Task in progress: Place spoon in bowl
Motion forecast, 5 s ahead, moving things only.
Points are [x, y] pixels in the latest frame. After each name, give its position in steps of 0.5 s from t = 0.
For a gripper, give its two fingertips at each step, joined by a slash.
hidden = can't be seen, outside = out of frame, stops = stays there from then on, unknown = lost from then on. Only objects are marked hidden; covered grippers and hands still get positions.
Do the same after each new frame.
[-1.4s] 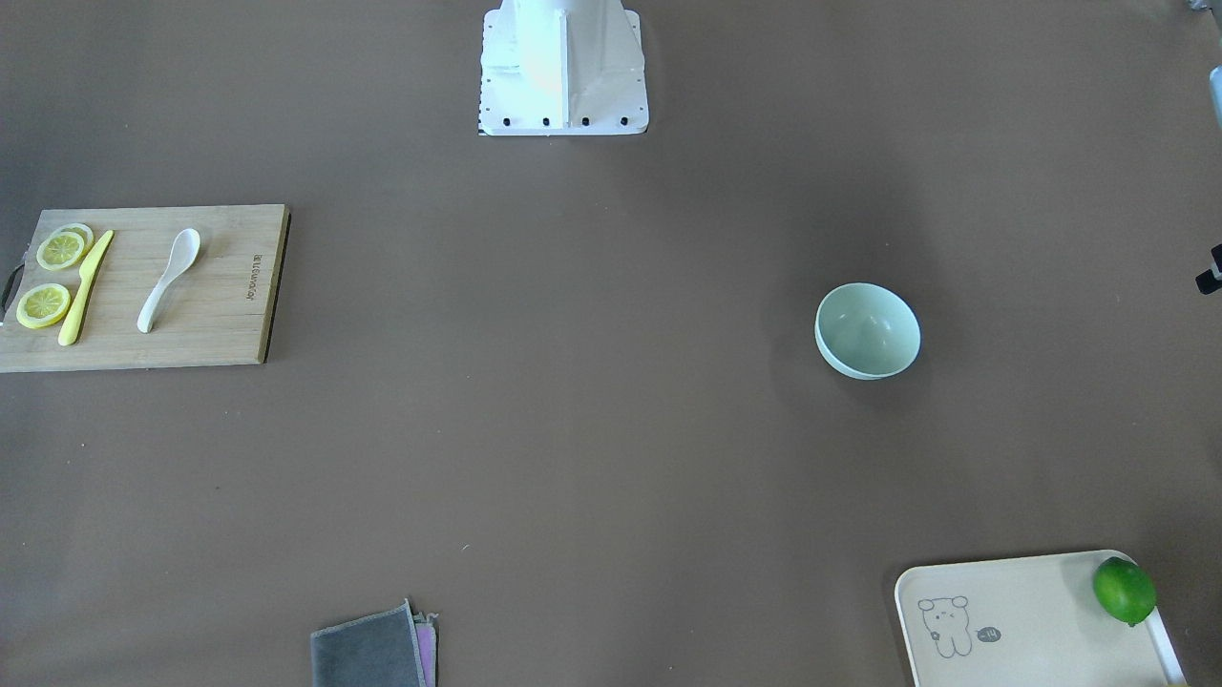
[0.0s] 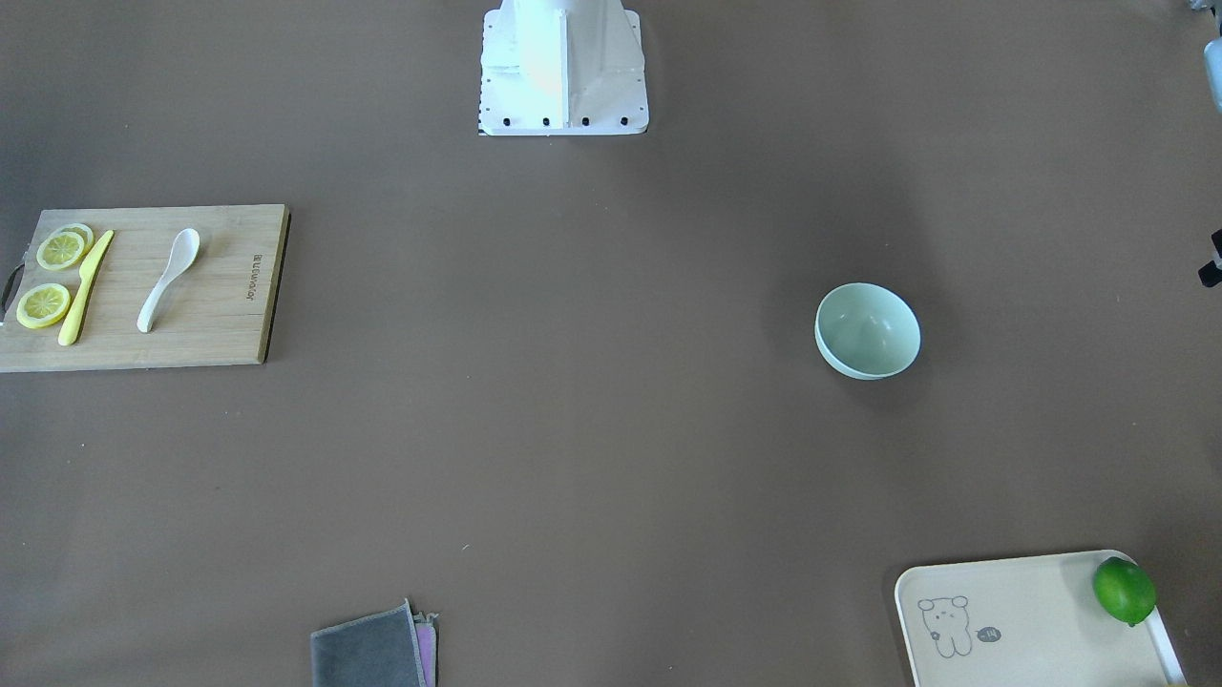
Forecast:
pale green bowl: [867, 330] [867, 330] [867, 330] [867, 330] [867, 330] [867, 330] [867, 330] [860, 329] [828, 322] [755, 319] [666, 307]
robot's left gripper: outside/[1207, 280] outside/[1186, 285] outside/[1153, 288] [1105, 321]/[1034, 307] [989, 333]/[924, 317] [952, 328]/[893, 311] [945, 335]/[894, 321] [928, 332]/[898, 325] [895, 327]/[893, 326] [806, 323]/[803, 322] [675, 297]/[672, 297]
robot's right gripper: outside outside outside outside outside outside outside outside outside [58, 300]/outside [152, 299]/[89, 305]

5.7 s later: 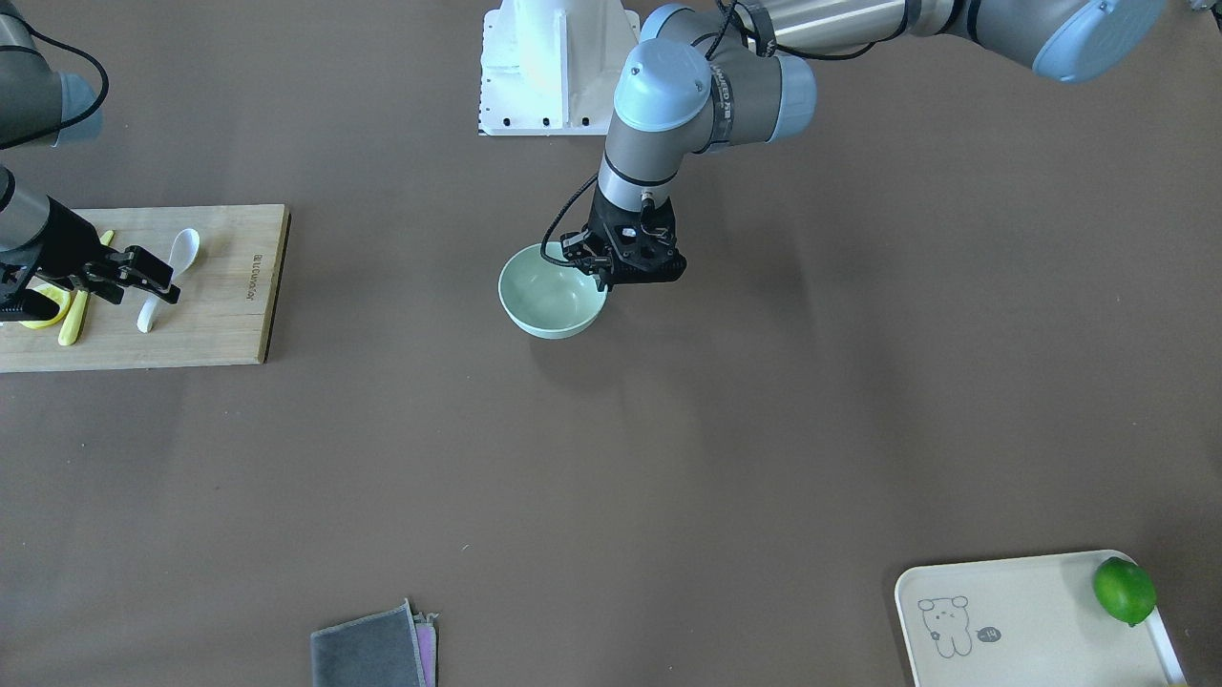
white spoon: [172, 273] [176, 272] [180, 270] [185, 269] [323, 289] [426, 301] [513, 310] [557, 315] stops
robot's left gripper: [606, 288]/[603, 288] [604, 287]/[601, 287] [613, 288]/[599, 289] [632, 283]/[587, 285] [751, 287]/[683, 283] [893, 322]/[823, 311] [934, 337]/[863, 324] [941, 341]/[870, 328] [1005, 344]/[931, 330] [1126, 333]/[1048, 314] [1217, 289]/[1137, 273]
robot's right gripper: [175, 296]/[121, 297] [174, 297]/[140, 296] [170, 296]/[155, 295] [181, 293]/[170, 294] [305, 316]/[294, 315] [482, 330]/[470, 328] [536, 338]/[519, 334] [525, 325]/[465, 316] [368, 301]/[303, 299] [151, 298]/[80, 304] outside

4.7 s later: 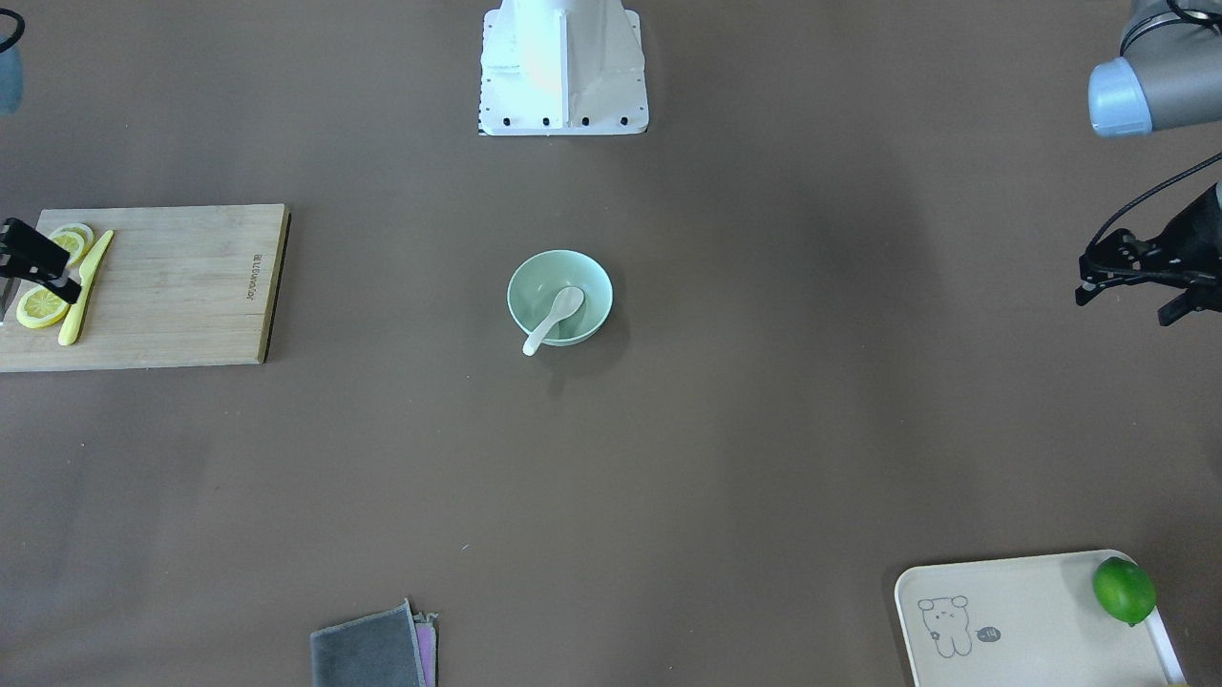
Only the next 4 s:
robot's left gripper: [1161, 319]/[1083, 300] outside/[1145, 268] outside/[1176, 265] outside/[1192, 257] outside/[1197, 258] outside/[1198, 253] stops
robot's right gripper: [72, 298]/outside outside outside outside outside outside outside stops

